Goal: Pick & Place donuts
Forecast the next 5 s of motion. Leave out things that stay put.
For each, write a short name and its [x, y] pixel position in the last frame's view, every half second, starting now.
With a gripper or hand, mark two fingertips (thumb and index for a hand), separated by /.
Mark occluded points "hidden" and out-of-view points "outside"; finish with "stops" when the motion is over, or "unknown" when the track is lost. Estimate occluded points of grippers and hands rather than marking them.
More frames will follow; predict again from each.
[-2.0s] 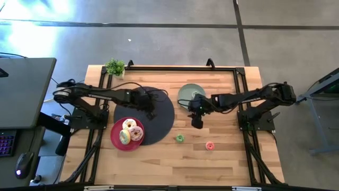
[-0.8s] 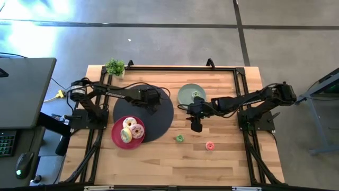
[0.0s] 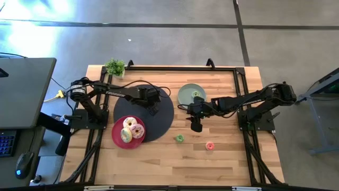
small yellow donut: hidden [168, 97] [173, 97] [182, 99] stops
small green donut: [180, 138] [180, 138] [180, 138] [180, 138] [180, 138] [180, 138] [181, 139] [182, 139] hidden [190, 105] [190, 105]
robot's left gripper: [149, 103]/[150, 104] [158, 102]/[158, 102] [181, 100]/[181, 100] [182, 100]/[183, 101] [183, 98]/[185, 102] [184, 101]/[186, 105] [181, 100]/[182, 105] [178, 94]/[180, 98] [175, 86]/[178, 90] stops
robot's right gripper: [186, 119]/[187, 114] [186, 118]/[187, 114] [196, 114]/[197, 109] [196, 117]/[196, 113] [188, 133]/[187, 128] [180, 141]/[179, 137] [182, 144]/[181, 139] [181, 142]/[180, 138] [187, 120]/[187, 119] [190, 107]/[190, 106] [190, 107]/[190, 105]

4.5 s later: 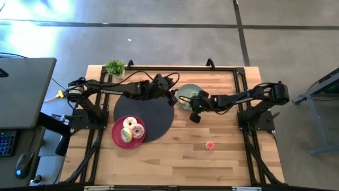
small pink and orange donut: [210, 145] [210, 145] [210, 145] hidden hidden [209, 146] hidden hidden hidden [186, 91] [186, 92]
robot's right gripper: [190, 107]/[190, 106] [190, 107]/[190, 105] [188, 113]/[189, 108] [205, 145]/[203, 140] [208, 147]/[207, 141] [209, 146]/[208, 142] [197, 119]/[197, 118] [188, 89]/[188, 88] [184, 88]/[184, 88] [186, 90]/[187, 87] [186, 91]/[188, 87]

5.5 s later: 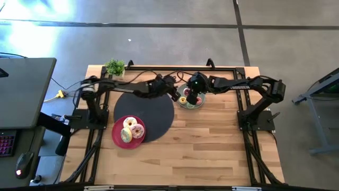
robot's left gripper: [174, 83]/[177, 86] [181, 88]/[184, 91] [182, 91]/[185, 95] [180, 90]/[183, 93] [180, 85]/[183, 89] [168, 75]/[171, 79] [166, 76]/[169, 80] [166, 75]/[169, 79] [166, 75]/[169, 79] [137, 74]/[140, 78] [132, 91]/[133, 97]
robot's right gripper: [187, 91]/[189, 87] [189, 93]/[190, 89] [186, 95]/[187, 91] [188, 92]/[189, 88] [186, 102]/[187, 98] [183, 100]/[183, 99] [185, 101]/[185, 101] [186, 92]/[186, 92] [184, 91]/[184, 91] [212, 85]/[212, 85] [222, 98]/[222, 98]

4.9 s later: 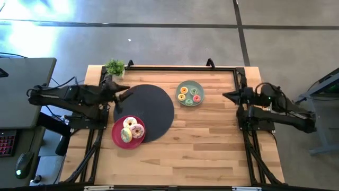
robot's left gripper: [130, 87]/[133, 92] [133, 98]/[134, 103] [131, 100]/[131, 105] [133, 104]/[133, 109] [134, 106]/[134, 111] stops
robot's right gripper: [222, 93]/[222, 93] [222, 99]/[222, 99] [222, 97]/[222, 97] [217, 102]/[217, 102] [216, 97]/[216, 97] stops

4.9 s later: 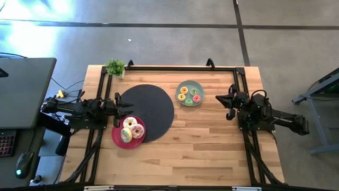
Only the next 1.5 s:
human hand: outside [0, 180]/[2, 173] [6, 173]/[12, 164] [12, 167]/[22, 155]

